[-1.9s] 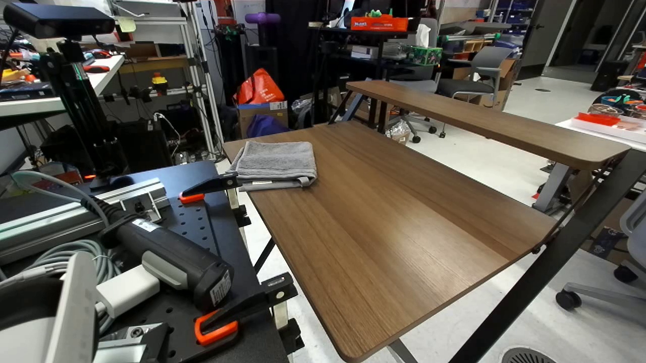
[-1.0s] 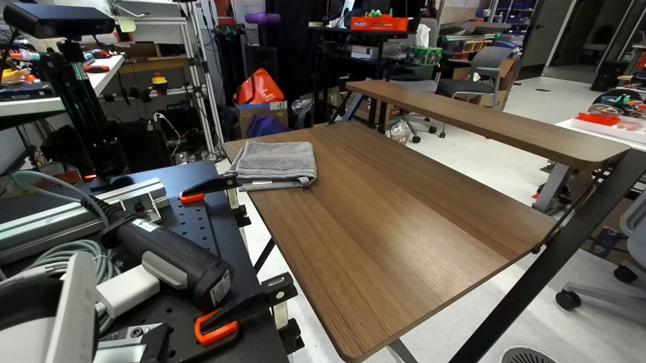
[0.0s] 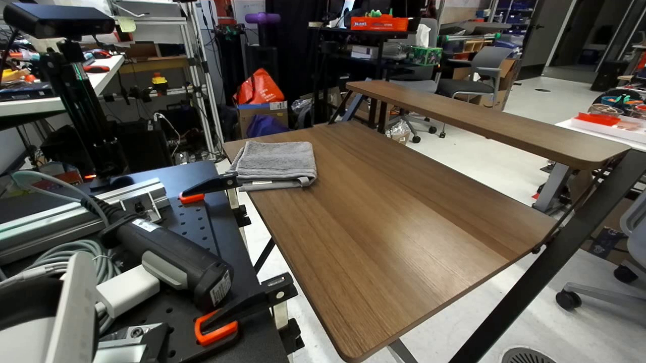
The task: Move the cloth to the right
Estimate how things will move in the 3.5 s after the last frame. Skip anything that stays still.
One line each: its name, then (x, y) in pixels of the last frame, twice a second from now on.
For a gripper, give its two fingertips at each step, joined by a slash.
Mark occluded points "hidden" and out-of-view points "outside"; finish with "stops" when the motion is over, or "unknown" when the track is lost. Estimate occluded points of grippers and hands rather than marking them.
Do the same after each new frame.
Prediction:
folded grey cloth: (274, 164) (274, 164) (274, 164) (274, 164) (274, 164) (289, 167) (317, 183) (345, 208)
gripper: outside (208, 27)/(212, 18) (236, 88)/(241, 75) (247, 138)/(251, 125) (263, 168)/(264, 152) (283, 175)/(281, 160) (309, 193)/(308, 176) (339, 234)/(342, 209)

